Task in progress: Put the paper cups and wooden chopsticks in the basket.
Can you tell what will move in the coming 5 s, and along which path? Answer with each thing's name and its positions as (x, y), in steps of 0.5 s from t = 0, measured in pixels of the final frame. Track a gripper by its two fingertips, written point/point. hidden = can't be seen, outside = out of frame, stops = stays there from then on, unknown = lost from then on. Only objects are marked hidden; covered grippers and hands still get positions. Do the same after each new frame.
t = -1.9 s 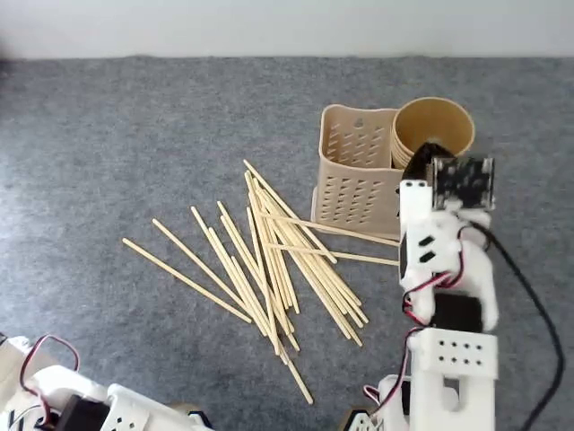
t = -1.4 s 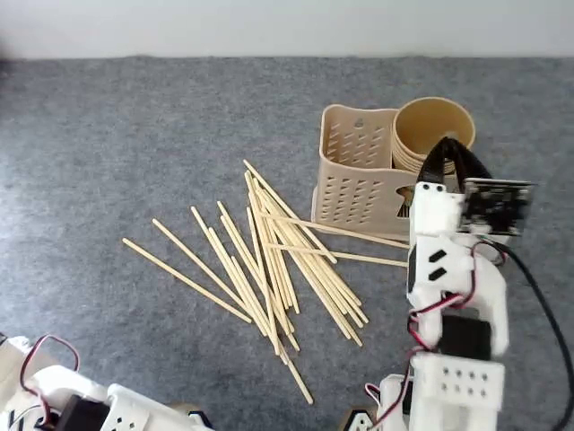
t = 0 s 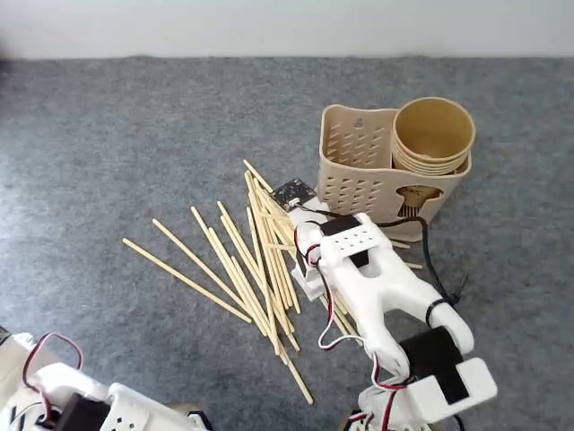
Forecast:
wooden chopstick: (308, 275) (307, 275) (305, 275) (303, 279) (301, 284) (299, 282) (298, 282) (296, 285) (293, 287) (298, 286) (299, 285)
wooden chopstick: (317, 283) (314, 284) (313, 286) (314, 292) (315, 300) (313, 297) (311, 295) stops
wooden chopstick: (315, 267) (310, 266) (306, 267) (303, 272) (304, 280) stops
wooden chopstick: (319, 264) (313, 264) (311, 268) (310, 275) (310, 282) stops
wooden chopstick: (300, 251) (299, 254) (301, 263) (303, 277) (308, 291) stops
right gripper: (311, 284)/(338, 266) (309, 279)/(323, 269) (312, 282)/(322, 275) (316, 293)/(325, 286) (316, 303)/(335, 291) (315, 301)/(330, 291) (314, 301)/(330, 291) (310, 306)/(329, 293) (299, 310)/(323, 294) (284, 304)/(315, 287) (287, 292)/(317, 277)

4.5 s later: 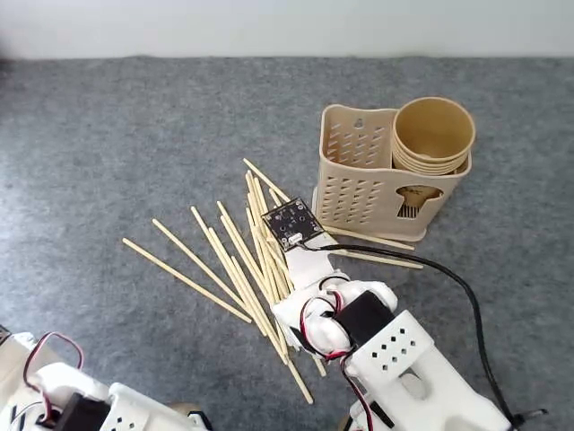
wooden chopstick: (298, 286) (299, 285) (300, 284) (303, 284) (304, 286) (304, 286) (304, 286) (300, 283) (293, 260) (297, 226) (295, 166)
wooden chopstick: (309, 295) (309, 293) (309, 292) (309, 288) (308, 288) (308, 288) (310, 291) (302, 286) (294, 269) (299, 228) (285, 167)
wooden chopstick: (305, 279) (305, 278) (305, 277) (304, 272) (302, 269) (302, 269) (300, 268) (295, 264) (290, 244) (297, 203) (291, 153)
wooden chopstick: (310, 251) (310, 251) (310, 251) (303, 251) (298, 251) (296, 250) (291, 249) (287, 242) (282, 220) (291, 180) (288, 121)
wooden chopstick: (310, 282) (310, 281) (310, 279) (309, 276) (307, 274) (306, 274) (304, 275) (298, 272) (294, 256) (300, 220) (294, 172)
right gripper: (284, 304)/(315, 287) (287, 292)/(317, 277) (289, 280)/(319, 266) (294, 274)/(312, 266) (297, 273)/(309, 268) (297, 273)/(307, 268) (296, 274)/(306, 268) (291, 274)/(301, 268) (287, 260)/(299, 256) (286, 224)/(304, 219) (280, 168)/(299, 167)
left gripper: outside outside outside outside outside (32, 307)/(39, 304) (105, 268)/(112, 265) (117, 269)/(125, 268) (126, 269)/(134, 268) stops

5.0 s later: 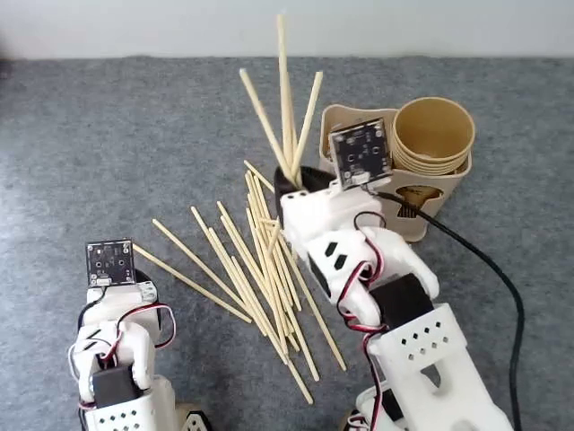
stack of paper cups: (431, 142) (431, 142) (431, 142) (431, 142) (431, 142) (431, 145) (432, 151) (433, 157) (434, 161) (432, 153) (430, 143)
wooden chopstick: (295, 166) (329, 124) (363, 81) (378, 64) (373, 73) (372, 97) (371, 125) (370, 144) (368, 148) (371, 148) (375, 148)
wooden chopstick: (285, 167) (322, 123) (360, 80) (373, 65) (364, 77) (363, 82) (362, 105) (360, 137) (359, 152) (350, 150) (339, 145)
wooden chopstick: (291, 153) (327, 111) (363, 70) (377, 57) (369, 70) (372, 109) (373, 142) (370, 155) (372, 155) (370, 156) (366, 157)
wooden chopstick: (288, 121) (326, 87) (363, 52) (378, 41) (371, 51) (369, 64) (367, 78) (367, 88) (356, 140) (345, 149) (334, 144)
wooden chopstick: (294, 172) (328, 134) (362, 95) (374, 83) (366, 97) (365, 123) (361, 168) (357, 215) (323, 245) (305, 250) (292, 250)
right gripper: (280, 168)/(299, 167) (316, 121)/(335, 121) (352, 73)/(371, 76) (366, 59)/(384, 62) (358, 69)/(376, 73) (358, 68)/(373, 70) (357, 76)/(373, 75) (356, 85)/(378, 82) (352, 99)/(396, 92) (332, 143)/(378, 134) (309, 194)/(351, 184)

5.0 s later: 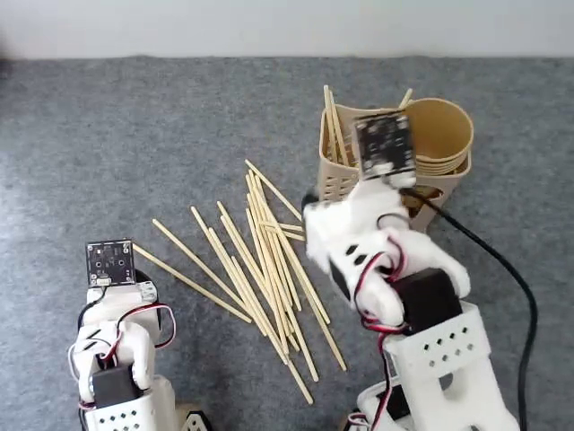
wooden chopstick: (343, 250) (343, 250) (343, 250) (343, 250) (342, 249) (340, 254) (338, 263) stops
wooden chopstick: (292, 250) (292, 250) (292, 250) (290, 250) (286, 244) (283, 222) (277, 180) (324, 102) (364, 75) (369, 77) (365, 83)
wooden chopstick: (310, 299) (310, 299) (310, 299) (310, 300) (310, 300) (310, 290) (300, 247) (364, 295) (413, 355) (422, 366) (422, 366)
right gripper: (309, 194)/(351, 184) (280, 249)/(318, 235) (276, 263)/(310, 249) (282, 257)/(300, 249) (283, 249)/(293, 244) (283, 229)/(292, 223) (279, 191)/(290, 186) (314, 97)/(330, 94) (360, 29)/(375, 28) (366, 34)/(379, 34) (361, 55)/(373, 55)

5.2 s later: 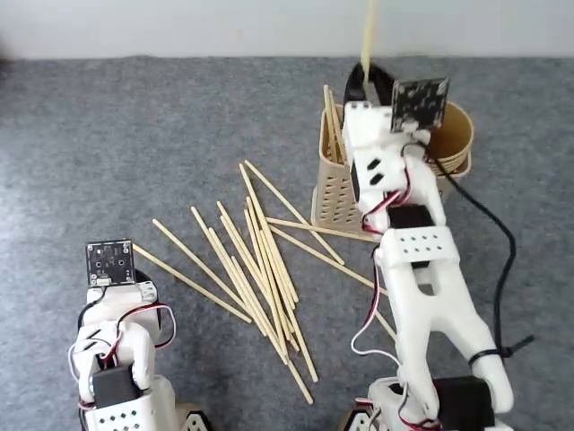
wooden chopstick: (364, 85) (372, 128) (376, 146) stops
wooden chopstick: (422, 366) (422, 366) (422, 366) (422, 366) (422, 366) (422, 366) (414, 375) (410, 338) (415, 251) (426, 139) (396, 106)
right gripper: (360, 63)/(371, 63) (347, 101)/(373, 97) (347, 166)/(360, 163) (355, 282)/(369, 275) (366, 320)/(385, 309) (372, 323)/(390, 311) (377, 320)/(386, 314) (371, 279)/(378, 274) (387, 187)/(397, 183) (418, 66)/(435, 66) (397, 22)/(417, 20)

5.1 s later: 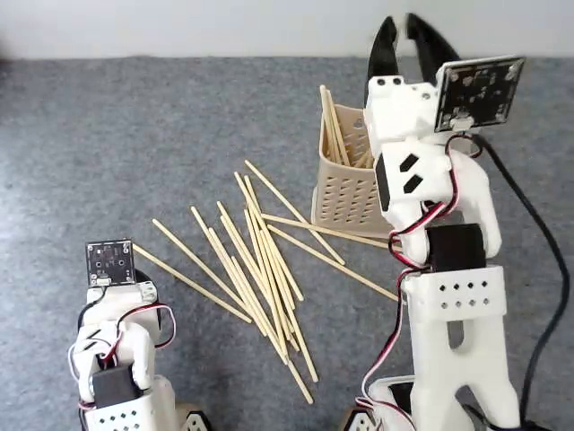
wooden chopstick: (187, 280) (187, 280) (187, 280) (187, 280) (187, 280) (187, 280) (187, 280) (187, 280) (179, 284) (151, 313) (153, 316)
wooden chopstick: (205, 270) (205, 270) (205, 270) (205, 270) (205, 270) (205, 270) (205, 270) (205, 270) (196, 277) (160, 303) (156, 304)
wooden chopstick: (388, 103) (370, 144) stops
right gripper: (390, 17)/(411, 14) (387, 104)/(430, 105) (361, 241)/(396, 238) (364, 293)/(392, 291) (367, 305)/(383, 303) (367, 300)/(375, 299) (371, 306)/(378, 305) (373, 307)/(380, 305) stops
left gripper: (126, 269)/(134, 268) (126, 269)/(134, 268) (126, 269)/(134, 268) (100, 270)/(122, 262) (96, 261)/(124, 252) (107, 261)/(142, 251) (129, 266)/(171, 253) (142, 258)/(185, 244) (144, 255)/(180, 244) (138, 247)/(148, 244) (139, 251)/(147, 249)

